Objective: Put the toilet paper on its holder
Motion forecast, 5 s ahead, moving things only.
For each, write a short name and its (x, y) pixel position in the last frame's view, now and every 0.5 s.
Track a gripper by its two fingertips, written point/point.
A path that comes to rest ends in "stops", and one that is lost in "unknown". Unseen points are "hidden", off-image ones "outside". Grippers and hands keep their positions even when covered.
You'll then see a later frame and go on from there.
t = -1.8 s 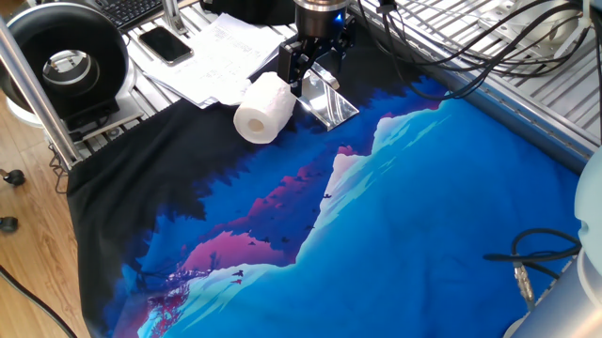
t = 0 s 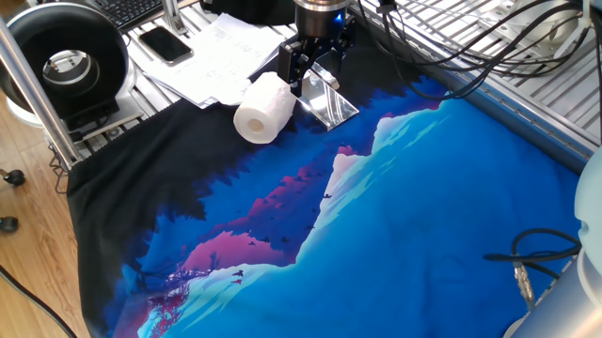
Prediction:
gripper: (297, 93)/(333, 73) (297, 93)/(333, 73) (297, 93)/(333, 73) (297, 93)/(333, 73) (309, 80)/(310, 80) (298, 78)/(299, 78) (309, 79)/(310, 77) (317, 83)/(312, 64) (323, 85)/(297, 60) (318, 79)/(285, 53) (302, 78)/(267, 53)

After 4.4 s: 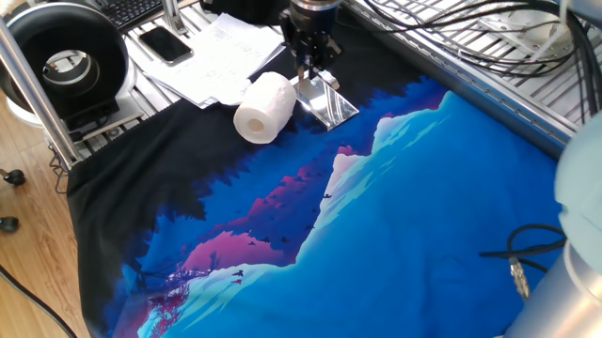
gripper: (322, 80)/(289, 54) (305, 78)/(271, 53) (294, 76)/(258, 52) (287, 79)/(252, 55) (286, 78)/(253, 53) (283, 75)/(252, 48) (281, 79)/(253, 49) (284, 81)/(258, 52) (283, 88)/(251, 63) (282, 98)/(247, 77) (280, 106)/(246, 85)

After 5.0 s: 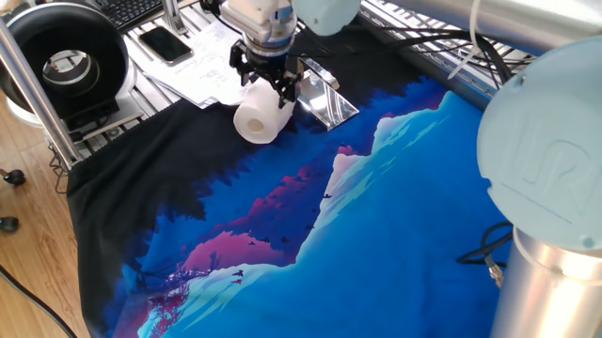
gripper: (280, 106)/(246, 85) (278, 112)/(245, 91) (280, 116)/(247, 96) (284, 110)/(251, 91) (285, 102)/(251, 84) (286, 100)/(253, 80) (287, 107)/(254, 86) (288, 115)/(255, 96) (287, 118)/(252, 100) (286, 112)/(251, 94) (285, 104)/(250, 85)

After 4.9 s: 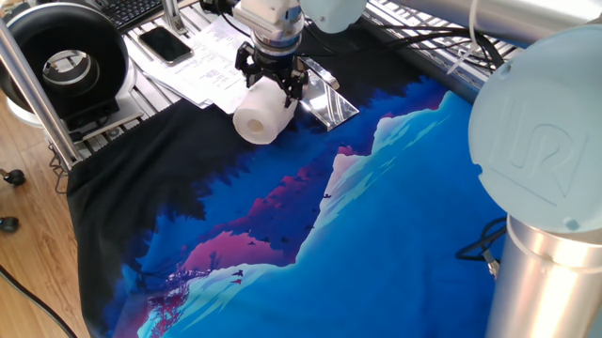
white toilet paper roll: (265, 110) (264, 110) (263, 110) (265, 110) (266, 110) (262, 108) (260, 108) (257, 108) (266, 107) (282, 95) (295, 87)
gripper: (286, 105)/(251, 86) (282, 104)/(247, 85) (280, 106)/(246, 86) (283, 107)/(249, 87) (283, 108)/(249, 88) (282, 107)/(248, 87) (277, 108)/(244, 87) (270, 112)/(245, 96) (274, 110)/(258, 100) (293, 95)/(277, 85) (309, 89)/(289, 75)

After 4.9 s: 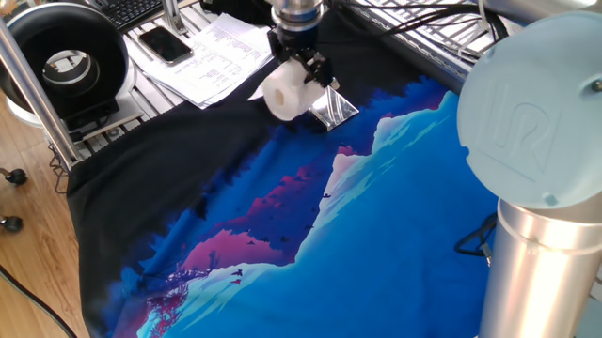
white toilet paper roll: (293, 88) (300, 84) (303, 93) (308, 96) (313, 97) (319, 100) (321, 100) (325, 98) (339, 99) (342, 114) (341, 114)
gripper: (307, 90)/(287, 77) (315, 83)/(293, 71) (317, 97)/(298, 82) (318, 104)/(305, 87) (318, 106)/(312, 88) (318, 108)/(321, 92) (321, 111)/(327, 100) (318, 104)/(331, 90) (331, 106)/(350, 86) (339, 111)/(360, 86) (332, 112)/(351, 88)

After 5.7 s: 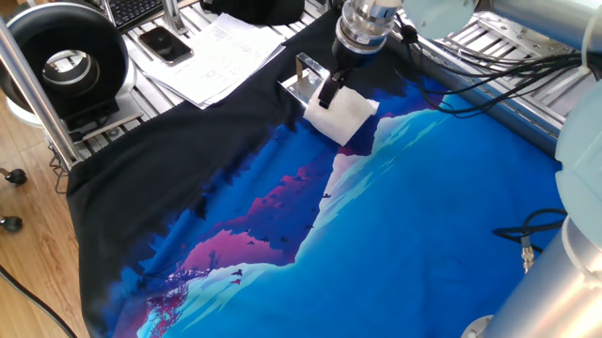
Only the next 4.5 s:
white toilet paper roll: (339, 113) (334, 111) (333, 110) (332, 109) (336, 105) (347, 99) (358, 92) (368, 81) (365, 79) (362, 76)
chrome toilet paper holder: (319, 93) (315, 90) (314, 89) (313, 88) (312, 85) stops
gripper: (322, 105)/(341, 79) (313, 106)/(331, 82) (310, 109)/(329, 86) (313, 103)/(327, 81) (315, 96)/(322, 84) (324, 92)/(332, 81) (331, 86)/(340, 75) (340, 76)/(347, 64) (339, 72)/(345, 60) (337, 73)/(343, 61)

